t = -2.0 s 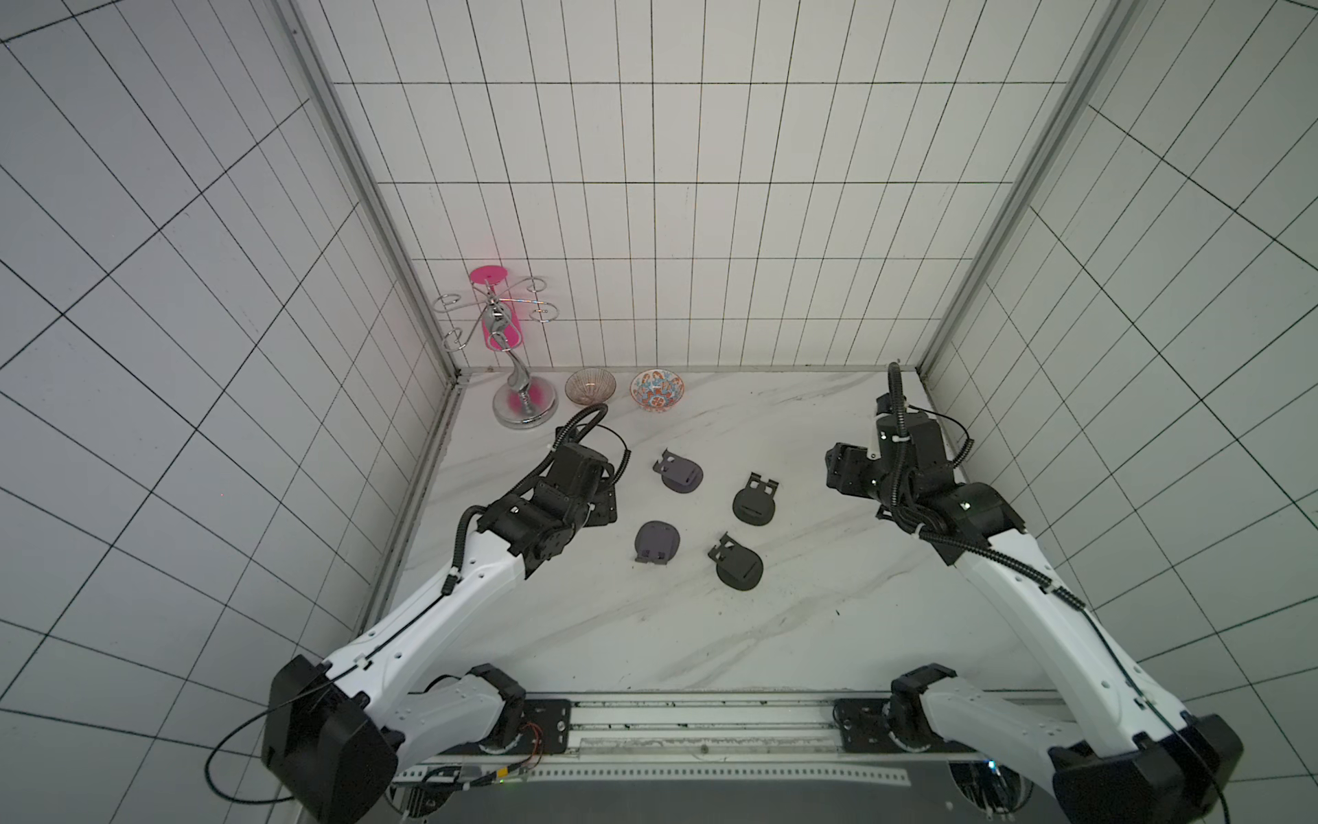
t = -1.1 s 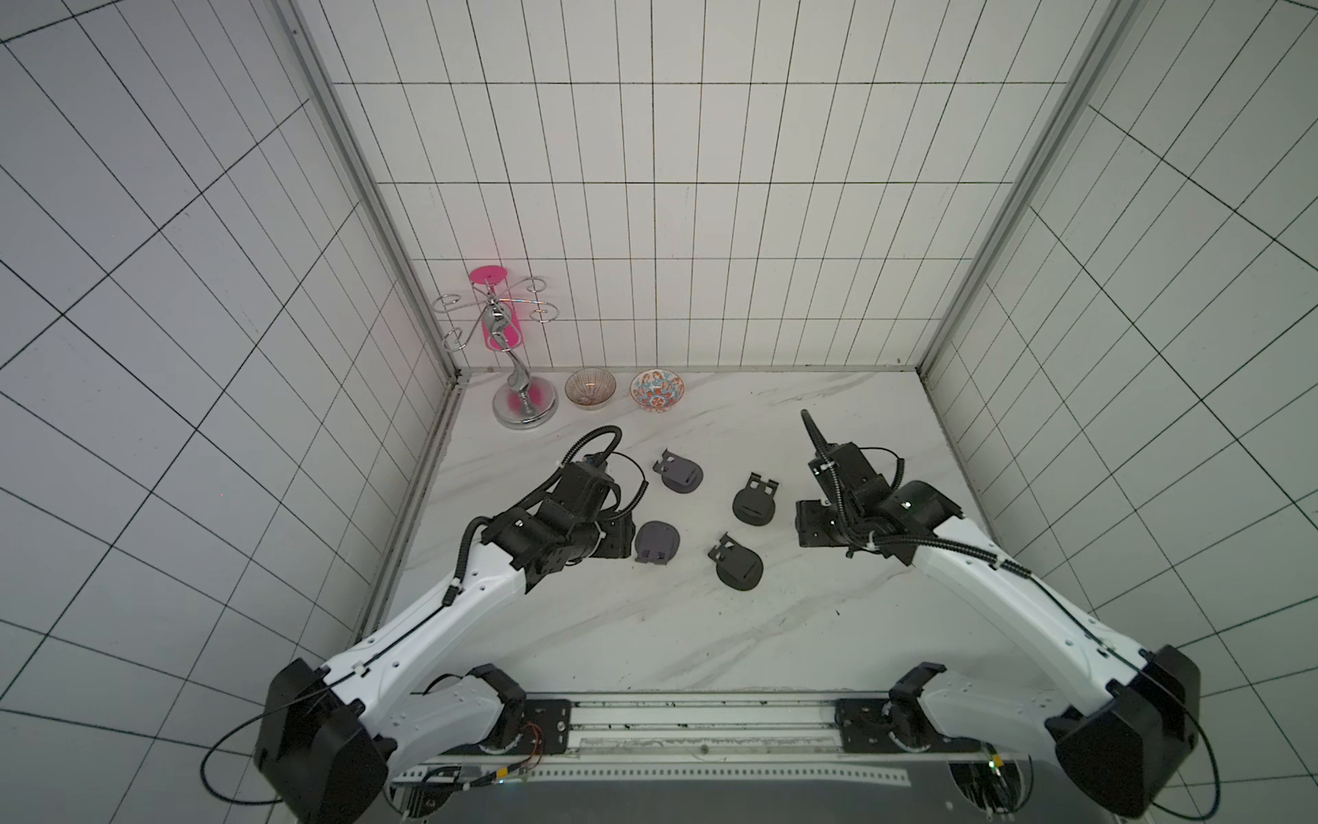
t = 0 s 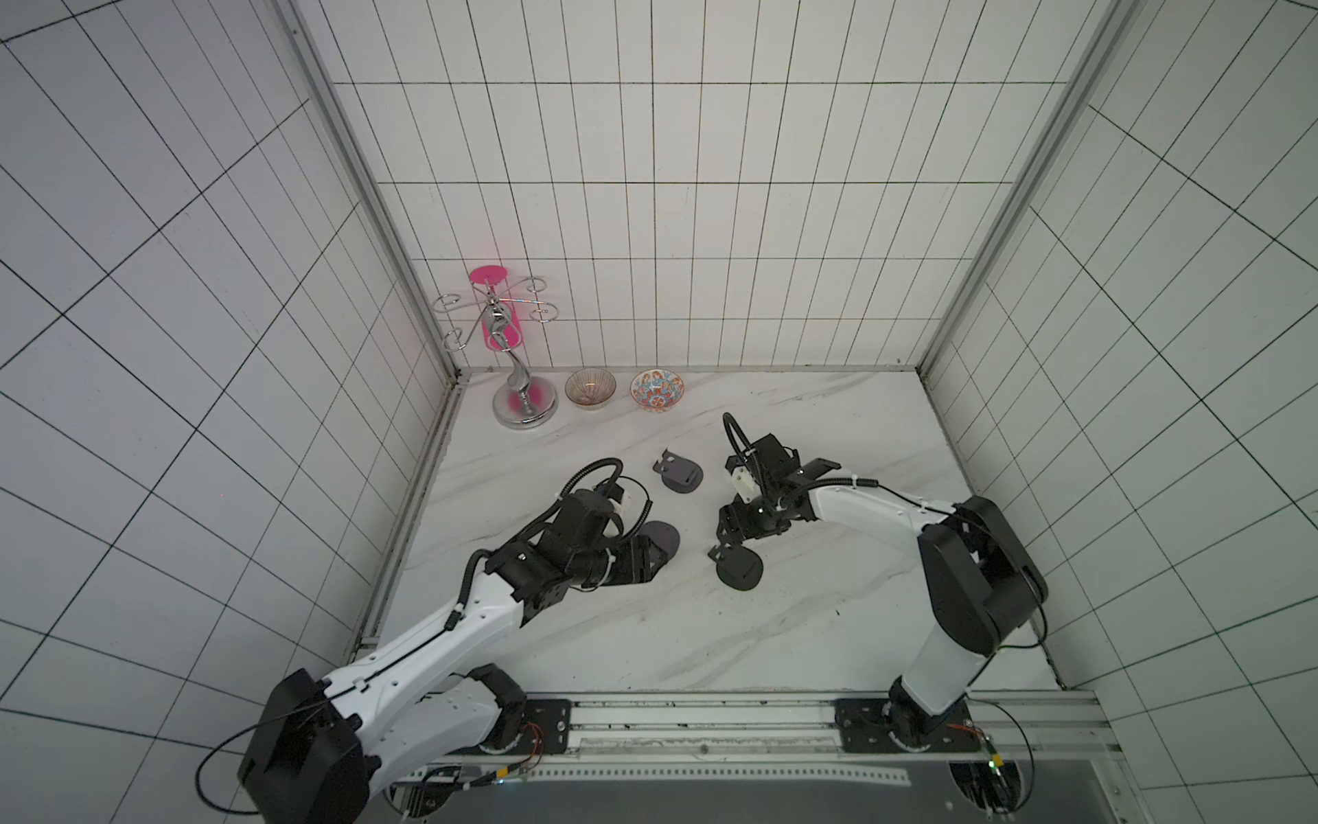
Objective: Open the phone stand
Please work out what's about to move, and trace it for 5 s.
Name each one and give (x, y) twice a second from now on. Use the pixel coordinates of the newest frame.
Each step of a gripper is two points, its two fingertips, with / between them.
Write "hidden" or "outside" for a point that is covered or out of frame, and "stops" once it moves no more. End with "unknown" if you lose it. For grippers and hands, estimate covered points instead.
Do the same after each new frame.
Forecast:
robot's left gripper: (637, 562)/(666, 558) (640, 556)/(669, 553) (645, 543)/(673, 543) (650, 539)/(677, 540) (650, 537)/(677, 538) (657, 542)/(682, 544) (687, 552)/(710, 557) (700, 555)/(721, 559) (711, 558)/(720, 560) stops
robot's right gripper: (719, 536)/(749, 529) (717, 535)/(745, 529) (738, 549)/(765, 550) (739, 562)/(759, 569) (729, 548)/(746, 556) (739, 517)/(758, 526) (751, 570)/(771, 578) (752, 571)/(770, 578) (758, 572)/(776, 579) stops

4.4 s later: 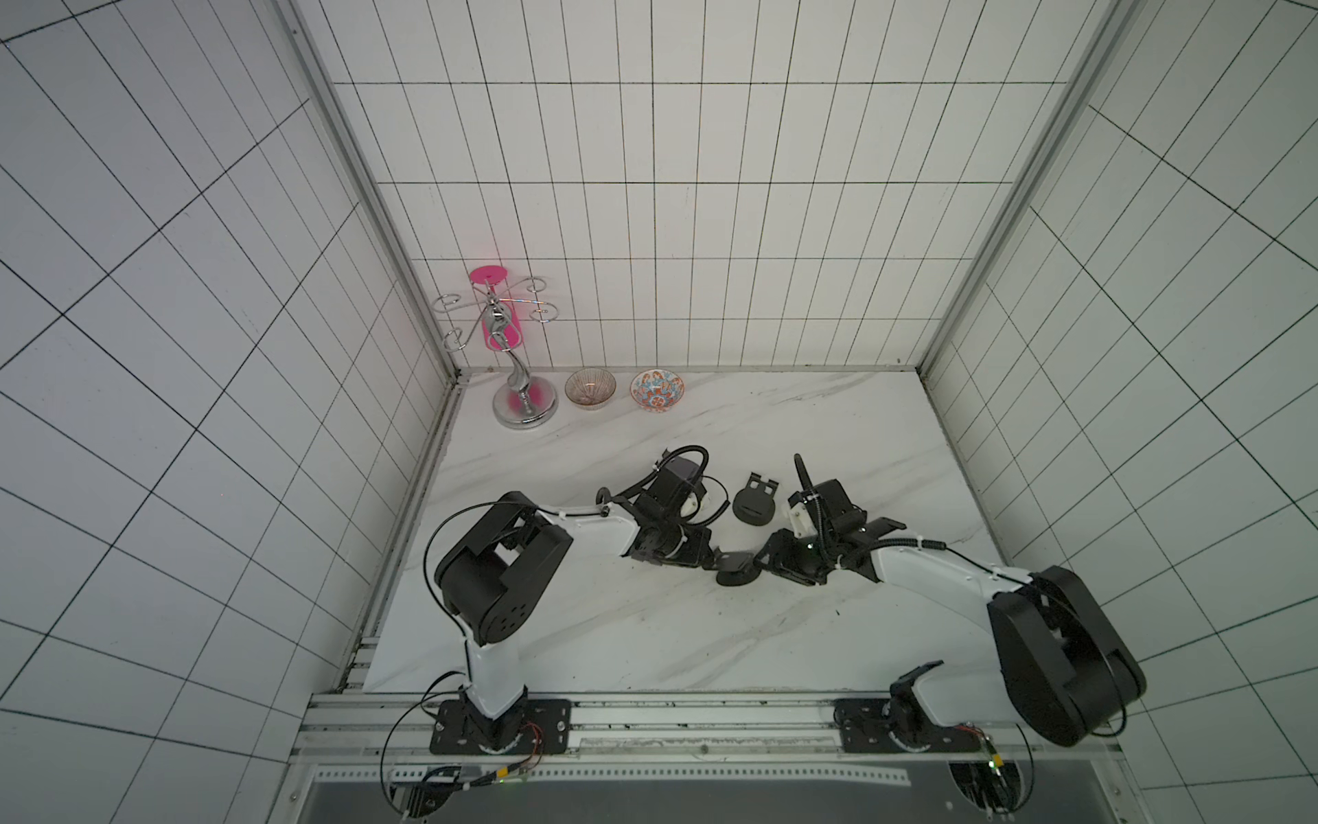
dark grey phone stand: (735, 566) (735, 566) (735, 550) (739, 523) (741, 502) (740, 492) (740, 487) (741, 481) (741, 478) stops
robot's left gripper: (711, 559)/(712, 560) (712, 559)/(713, 559) (708, 546)/(709, 546) (696, 517)/(697, 517) (700, 506)/(701, 506) (694, 498)/(695, 498) (696, 493)/(697, 493) (699, 492)/(700, 492) (704, 488)/(705, 488) stops
robot's right gripper: (755, 563)/(772, 571) (759, 563)/(777, 570) (774, 558)/(795, 569) (778, 546)/(798, 559) (750, 514)/(766, 519) (742, 498)/(758, 502) (749, 497)/(763, 500) (749, 505)/(764, 508) (745, 502)/(761, 505) (741, 493)/(760, 497) (742, 486)/(760, 490)

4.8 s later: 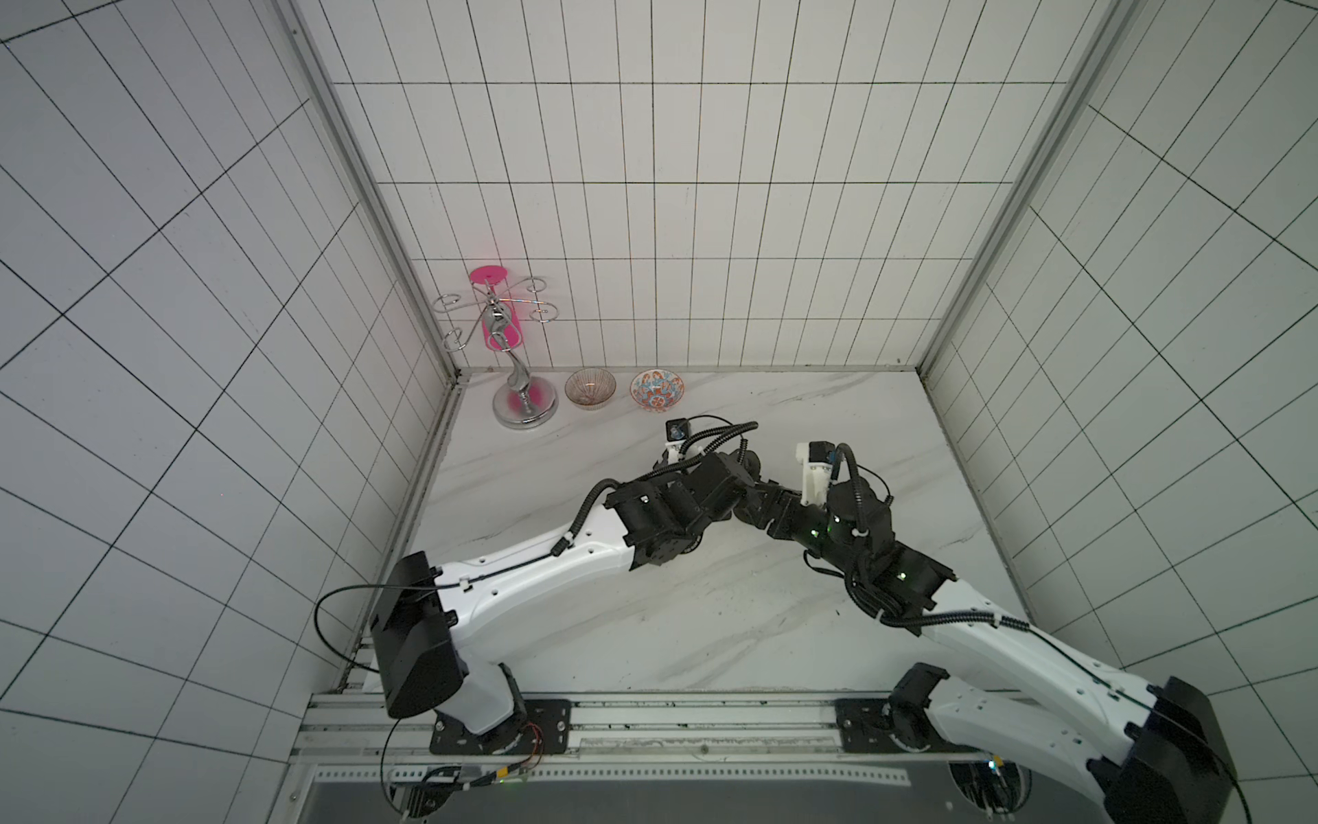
dark grey phone stand: (739, 472) (740, 469) (741, 466) (740, 463) (740, 461) (740, 460) (751, 451) (763, 445) stops
robot's left gripper: (700, 483)/(701, 483) (702, 475)/(702, 475) (702, 475)/(702, 475) (701, 476)/(702, 476) (699, 474)/(699, 473) (700, 472)/(701, 472) (691, 475)/(703, 474) (661, 470)/(683, 460) (714, 462)/(725, 455) (734, 467)/(742, 462) (725, 457)/(735, 452)
robot's right gripper: (738, 488)/(757, 492) (746, 479)/(762, 481) (734, 482)/(751, 484) (735, 472)/(751, 475) (731, 467)/(745, 469) (732, 466)/(736, 466) (731, 465)/(735, 465) (776, 442)/(778, 443) (770, 454)/(771, 455) stops

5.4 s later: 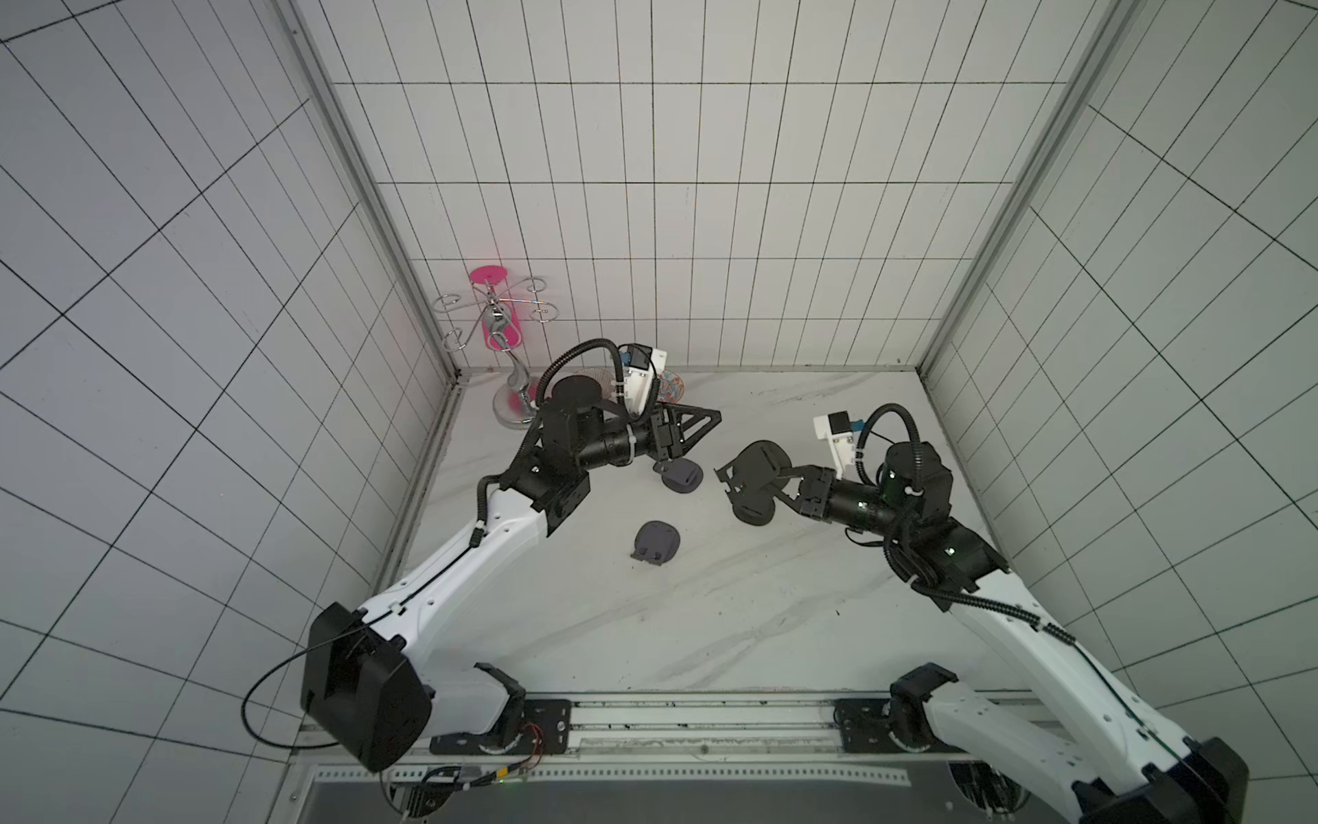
dark grey phone stand: (756, 470) (751, 478) (748, 487) (748, 491) (748, 494) (746, 495) (740, 497) (741, 502) (741, 507) (743, 513) (743, 518)
robot's left gripper: (702, 412)/(718, 416) (715, 443)/(726, 449) (712, 447)/(724, 457) (724, 478)/(735, 493) (728, 486)/(729, 488) (729, 479)/(736, 488) (726, 424)/(731, 440) (752, 464)/(759, 480) (753, 475)/(760, 491) (758, 481)/(762, 490) (769, 490)/(770, 494)
robot's right gripper: (760, 476)/(761, 477) (758, 484)/(758, 484) (753, 494)/(754, 494) (752, 496)/(752, 496) (752, 499)/(753, 499) (751, 503)/(751, 503) (747, 503)/(747, 504) (750, 507)/(750, 508) stops

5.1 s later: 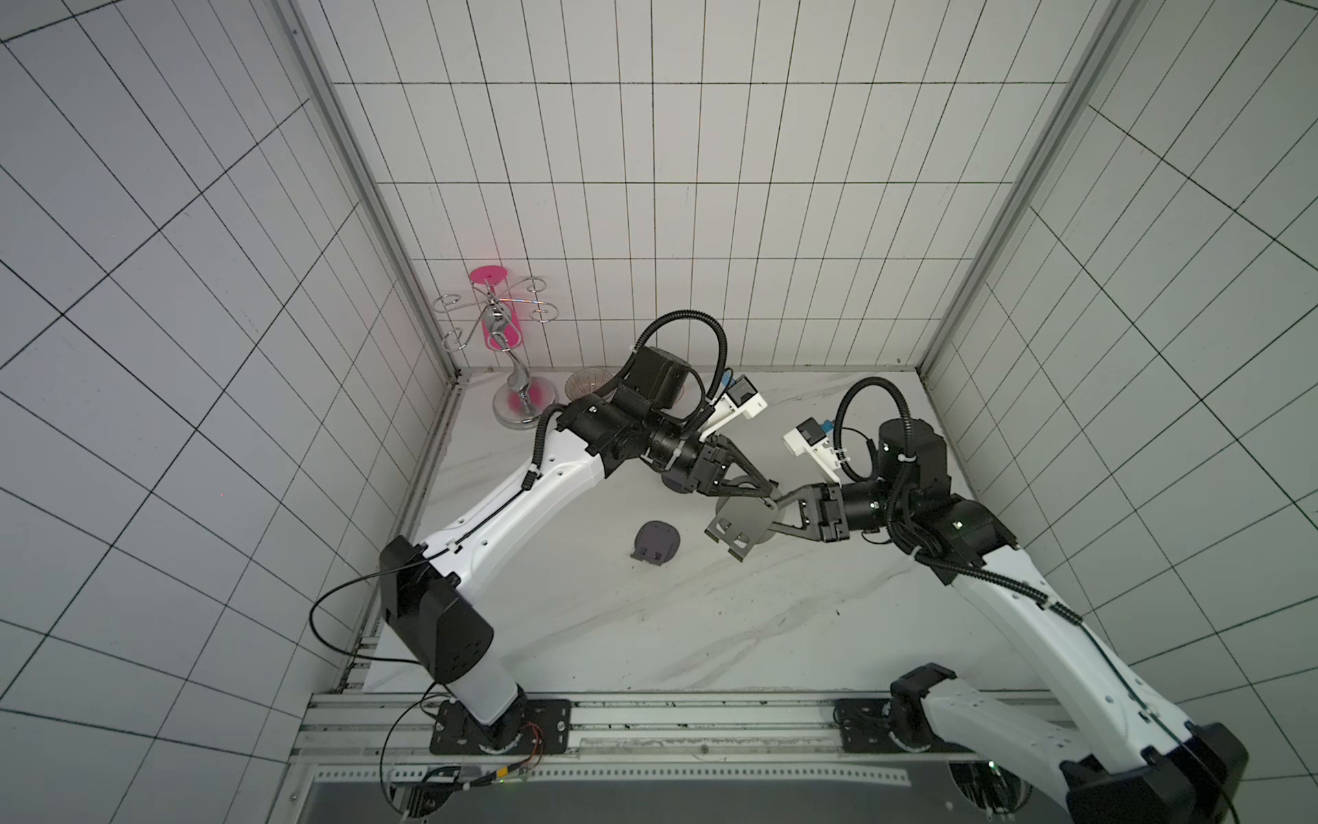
dark grey phone stand: (743, 519) (742, 522) (738, 519) (733, 509) (730, 500) (722, 494) (719, 489) (719, 483) (729, 479) (746, 470) (751, 463)
robot's left gripper: (769, 491)/(770, 494) (763, 493)/(766, 501) (759, 489)/(761, 496) (751, 477)/(754, 483) (750, 464)/(752, 468) (739, 462)/(743, 465) (737, 454)/(741, 457) (733, 450)/(743, 456) (686, 406)/(698, 418) (681, 467)/(693, 468) (686, 474)/(690, 463)
robot's right gripper: (754, 516)/(754, 516) (753, 518)/(753, 518) (749, 511)/(749, 512) (743, 501)/(743, 502) (739, 491)/(739, 492) (731, 487)/(730, 488) (728, 483)/(727, 484) (726, 480)/(726, 481) (736, 482)/(737, 484) (750, 475)/(751, 476) (762, 468)/(764, 468)

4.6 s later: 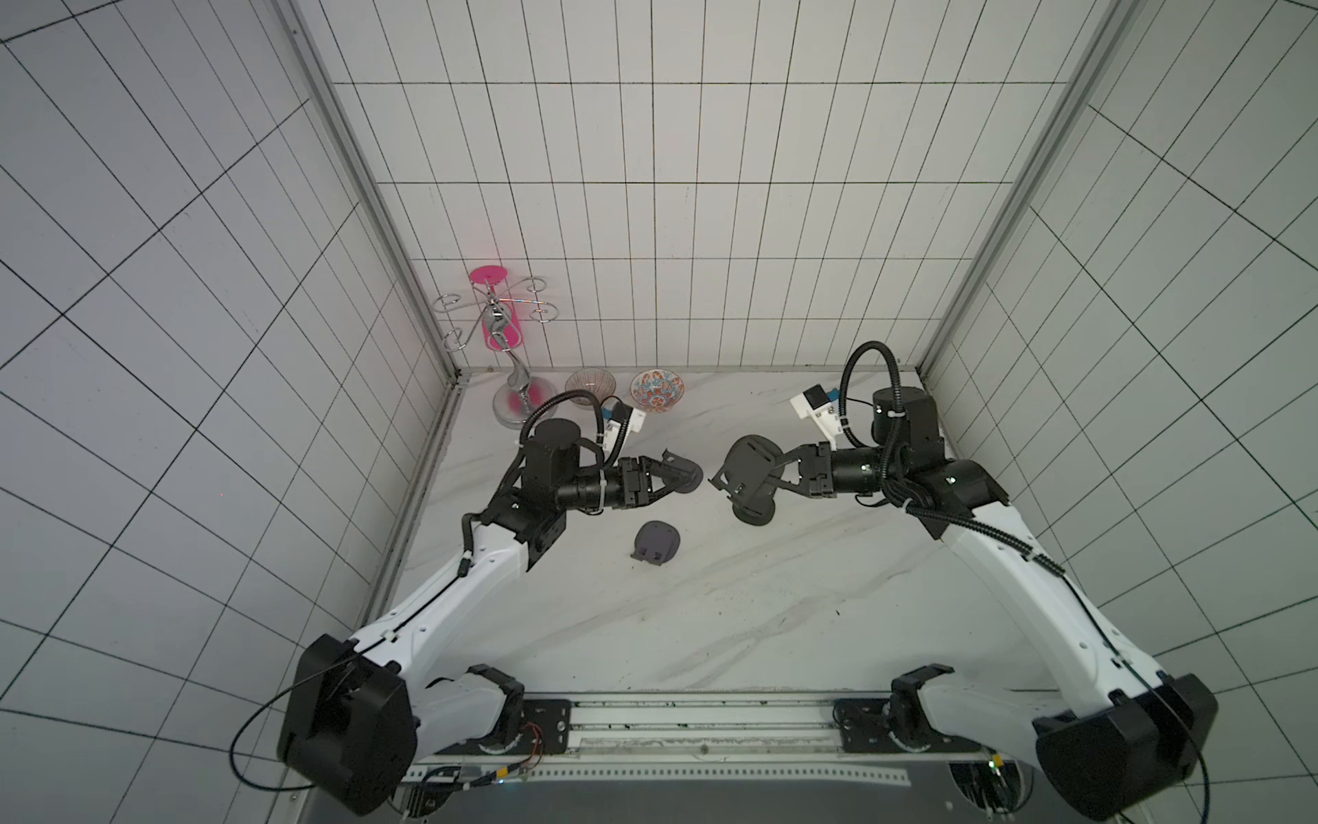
dark grey phone stand: (750, 468) (752, 461) (752, 459) (750, 458) (751, 457) (755, 450) (755, 444) (745, 444) (744, 435) stops
robot's left gripper: (679, 479)/(689, 476) (694, 469)/(697, 458) (714, 468)/(716, 457) (728, 465)/(729, 457) (723, 465)/(724, 462) (725, 459)/(725, 456) (728, 448)/(728, 445) (713, 445)/(713, 442) (713, 436)/(713, 432) (712, 433)/(713, 428) (712, 418)/(714, 413)
robot's right gripper: (756, 472)/(757, 473) (759, 469)/(761, 469) (755, 466)/(757, 466) (754, 465)/(755, 465) (755, 464)/(756, 464) (755, 464)/(757, 463) (759, 454)/(761, 453) (750, 455)/(752, 454) (750, 447)/(752, 446) stops

